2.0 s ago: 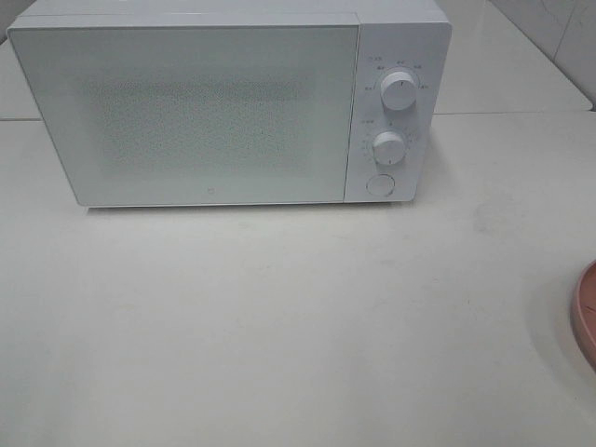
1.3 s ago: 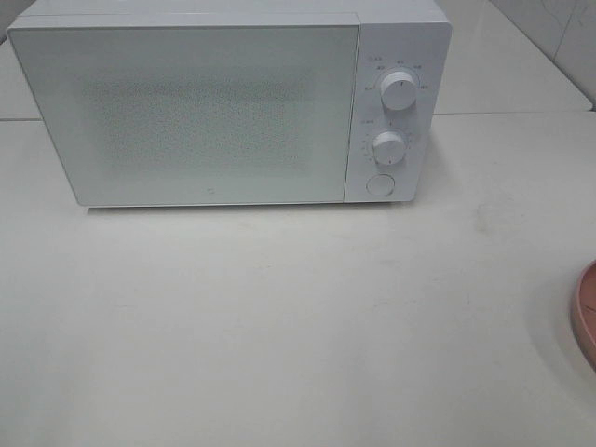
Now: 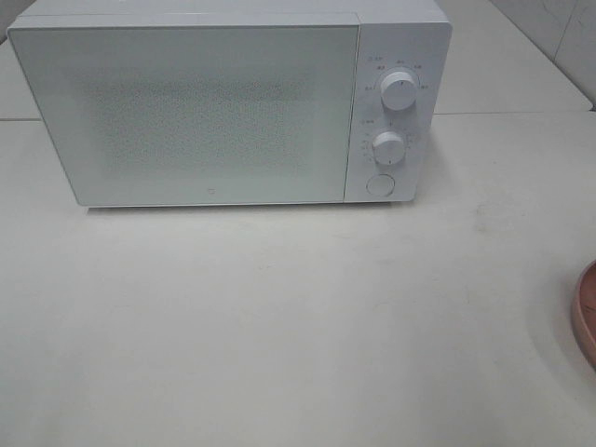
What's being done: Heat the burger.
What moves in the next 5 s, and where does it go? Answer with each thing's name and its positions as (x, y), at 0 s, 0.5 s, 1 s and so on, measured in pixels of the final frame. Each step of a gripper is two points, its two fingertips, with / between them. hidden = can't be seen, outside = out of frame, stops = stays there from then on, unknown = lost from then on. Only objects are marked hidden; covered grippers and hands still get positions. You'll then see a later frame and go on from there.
black robot gripper: outside (551, 104)/(559, 101) (526, 143)/(535, 141) (456, 176)/(464, 174) (408, 201)/(415, 200) (405, 198)/(411, 199) (421, 199)/(424, 204) (417, 201)/(418, 206) (397, 198)/(398, 203) (389, 191)/(390, 196) (381, 184)/(382, 189)

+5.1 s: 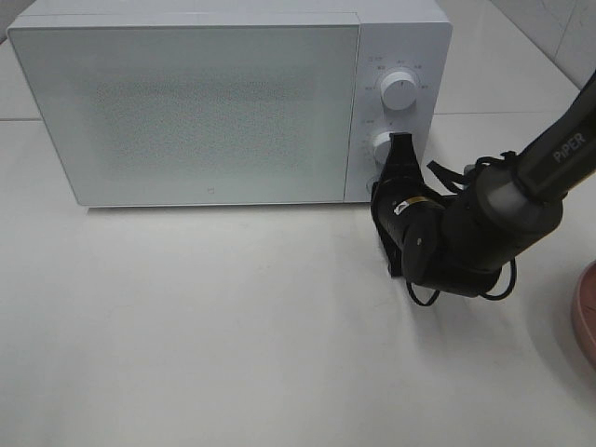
white microwave door: (197, 117) (174, 146) (150, 174) (131, 197) stops
black robot gripper: (380, 183)/(381, 188) (379, 181)/(380, 186) (379, 179)/(380, 184) (380, 179)/(380, 185) (387, 191)/(388, 197) (388, 217)/(391, 222) (382, 259)/(386, 256) (407, 305)/(414, 302) (494, 335)/(521, 312) (573, 354)/(594, 317) (575, 353)/(594, 320)

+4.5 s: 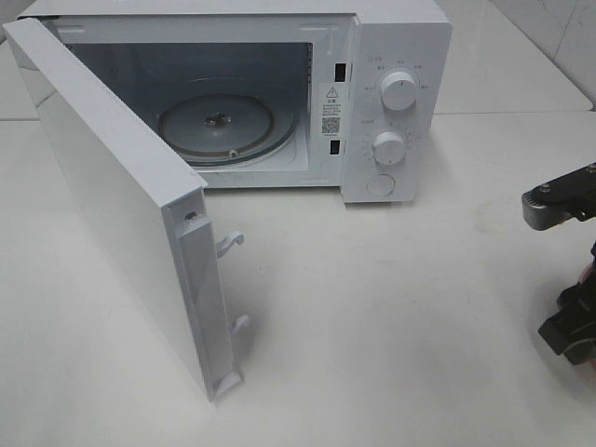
pink plate: (594, 321) hidden hidden hidden hidden hidden hidden hidden hidden (590, 248) (549, 244)
burger: hidden hidden hidden hidden hidden hidden hidden hidden hidden (585, 202) (524, 190)
black robot gripper: (573, 354)/(594, 317) (575, 353)/(594, 320) (577, 351)/(594, 324) (579, 350)/(594, 328) (584, 352)/(594, 339) (589, 337)/(594, 327) (594, 319)/(594, 309) (594, 303)/(594, 294) (587, 293)/(590, 284) (572, 286)/(578, 277) (544, 290)/(548, 280)

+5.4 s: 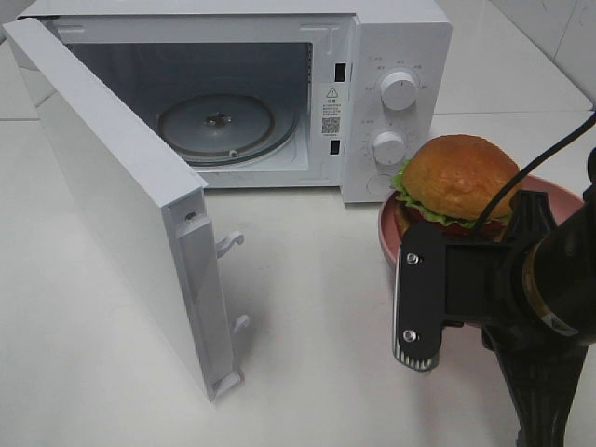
pink plate: (487, 246) (446, 249) (402, 248) (383, 235) (340, 202) (306, 179) (273, 169) (244, 163) (235, 149) (231, 132) (227, 121)
burger: (458, 197) (405, 212) (353, 220) (336, 208) (304, 175) (273, 153) (241, 145) (209, 141) (199, 126) (195, 109) (192, 96)
black robot gripper: (514, 296)/(517, 285) (491, 303)/(494, 291) (461, 299)/(464, 288) (445, 278)/(448, 267) (406, 234)/(409, 224) (371, 206)/(374, 196) (331, 191)/(333, 181) (299, 181)/(302, 173) (284, 168)/(287, 160) (272, 154)/(274, 146) (262, 145)/(264, 136)

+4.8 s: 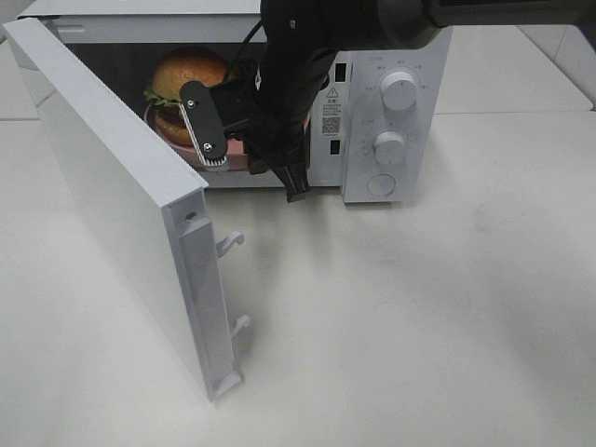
pink plate: (228, 122) (225, 118) (219, 123) stops
black robot gripper: (265, 145)/(267, 137) (257, 144)/(259, 135) (250, 149)/(253, 138) (241, 156)/(257, 125) (250, 181)/(261, 119) (262, 183)/(273, 119) (297, 187)/(305, 118) (337, 193)/(345, 117) (365, 210)/(380, 128) (393, 221)/(421, 141) (443, 225)/(494, 157)

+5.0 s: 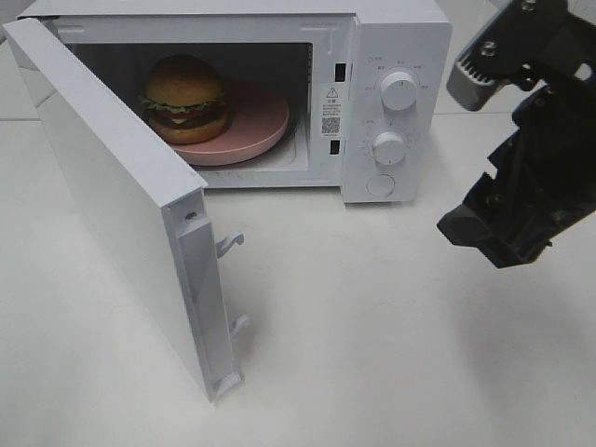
black robot gripper: (443, 225)/(494, 157) (570, 235)/(594, 170) outside outside outside outside outside outside outside outside outside

